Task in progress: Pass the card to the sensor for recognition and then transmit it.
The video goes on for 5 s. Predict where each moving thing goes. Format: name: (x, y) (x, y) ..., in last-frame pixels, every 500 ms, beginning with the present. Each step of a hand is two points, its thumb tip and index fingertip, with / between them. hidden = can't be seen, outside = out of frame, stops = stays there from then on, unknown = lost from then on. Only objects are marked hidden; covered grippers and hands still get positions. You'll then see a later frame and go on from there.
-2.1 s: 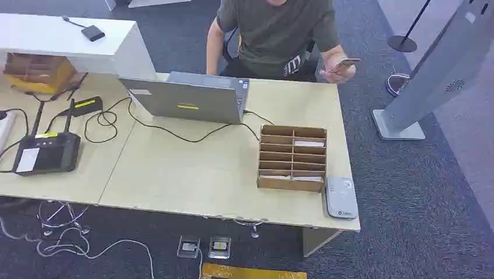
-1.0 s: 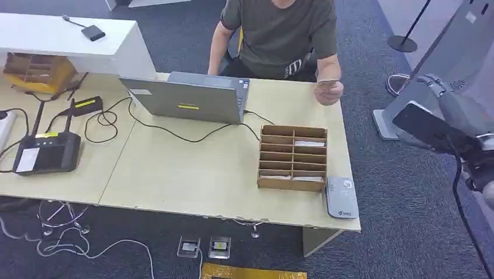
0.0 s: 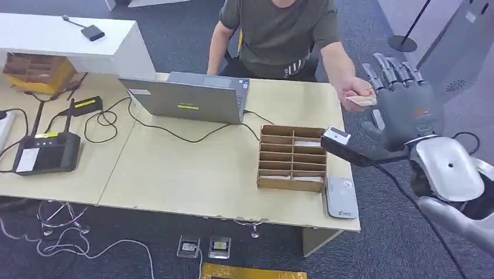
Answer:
yellow printed card: (362, 100) (354, 113) (359, 115) (364, 117) (367, 118) (364, 116) (358, 109) (349, 112) (340, 115) (344, 116) (352, 125)
robot hand: (363, 125)/(364, 65) (356, 131)/(350, 72) (365, 133)/(363, 79) (374, 134)/(377, 86) (379, 136)/(384, 89) (379, 134)/(385, 89) (363, 148)/(378, 97) (362, 155)/(376, 98) (361, 162)/(374, 99) (359, 166)/(371, 102) (359, 168)/(370, 104)
human hand: (364, 94)/(370, 99) (357, 103)/(369, 104) (362, 106)/(374, 107) (367, 108)/(379, 110) (370, 109)/(382, 112) (367, 109)/(380, 113) (363, 104)/(374, 108) (353, 108)/(363, 113) (344, 112)/(353, 118) (349, 113)/(356, 119) (356, 120)/(363, 126)

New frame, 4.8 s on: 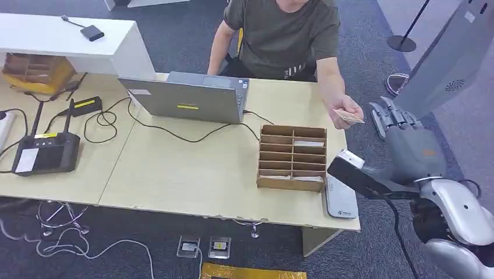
yellow printed card: (349, 116) (357, 138) (365, 160) (374, 153) (381, 155) (388, 157) (392, 159) (384, 163) (376, 166) (367, 170) (360, 175)
robot hand: (358, 167)/(370, 103) (360, 169)/(371, 104) (363, 171)/(372, 105) (375, 170)/(390, 109) (383, 165)/(393, 122) (392, 161)/(395, 134) (397, 159)/(396, 144) (388, 163)/(387, 149) (380, 168)/(379, 153) (370, 171)/(370, 156) (362, 176)/(362, 163)
human hand: (354, 113)/(360, 119) (359, 131)/(367, 135) (364, 150)/(373, 151) (374, 143)/(382, 145) (377, 142)/(380, 146) (381, 141)/(378, 147) (377, 137)/(370, 144) (342, 123)/(339, 129) (307, 108)/(307, 114) (278, 96)/(281, 103) (277, 97)/(280, 103)

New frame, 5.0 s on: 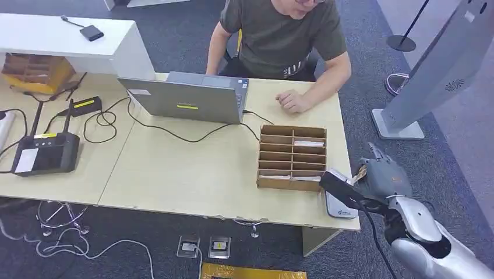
yellow printed card: (360, 175) (351, 172) hidden hidden hidden hidden hidden hidden (362, 183) (371, 170) (390, 136)
robot hand: (362, 176)/(362, 163) (353, 175)/(347, 168) (346, 179)/(342, 172) (345, 180)/(340, 174) (344, 180)/(340, 174) (344, 180)/(340, 175) (344, 180)/(340, 175) (348, 182)/(344, 176) (364, 187)/(360, 181) (373, 175)/(367, 169) (394, 143)/(386, 131)

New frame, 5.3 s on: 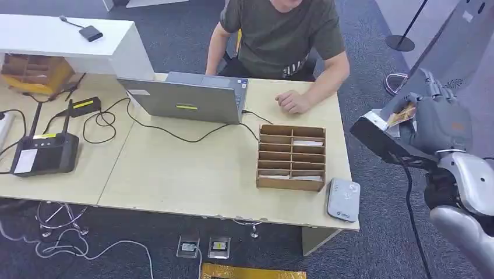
yellow printed card: (401, 116) (386, 108) (353, 102) (320, 97) (293, 94) (290, 99) (287, 105) (281, 100) (274, 84) (278, 95) (279, 96)
robot hand: (406, 123)/(398, 109) (391, 115)/(385, 100) (357, 110)/(350, 97) (323, 104)/(315, 95) (295, 101)/(287, 93) (292, 105)/(285, 95) (290, 110)/(284, 97) (282, 114)/(282, 89) (267, 114)/(279, 69) (260, 108)/(280, 68) (268, 132)/(287, 92)
human hand: (276, 98)/(280, 104) (313, 80)/(329, 89) (305, 77)/(314, 82) (298, 75)/(300, 75) (290, 74)/(288, 73) (284, 83)/(286, 86) (278, 92)/(284, 99) (275, 92)/(282, 101) (278, 84)/(281, 91) (276, 94)/(280, 102) (277, 93)/(278, 101)

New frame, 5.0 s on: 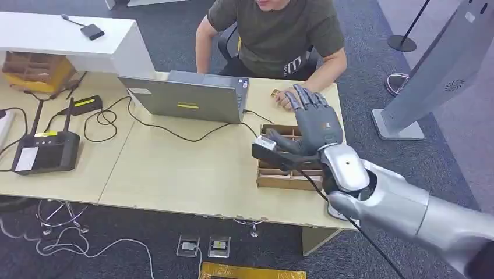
robot hand: (268, 132)/(287, 92) (301, 164)/(320, 118) (319, 178)/(340, 120) (330, 180)/(351, 119) (332, 190)/(354, 132) (320, 202)/(342, 149) (311, 206)/(328, 156) (302, 208)/(314, 161) (294, 208)/(301, 163) (286, 202)/(293, 157) (286, 204)/(295, 158)

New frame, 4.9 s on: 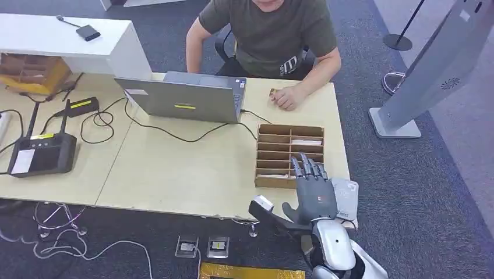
robot hand: (285, 204)/(293, 158) (292, 203)/(300, 158) (298, 201)/(308, 158) (305, 199)/(314, 158) (310, 197)/(318, 157) (312, 195)/(320, 155) (309, 194)/(317, 154) (304, 192)/(309, 150) (298, 189)/(302, 147) (299, 189)/(303, 147) (301, 190)/(306, 148)

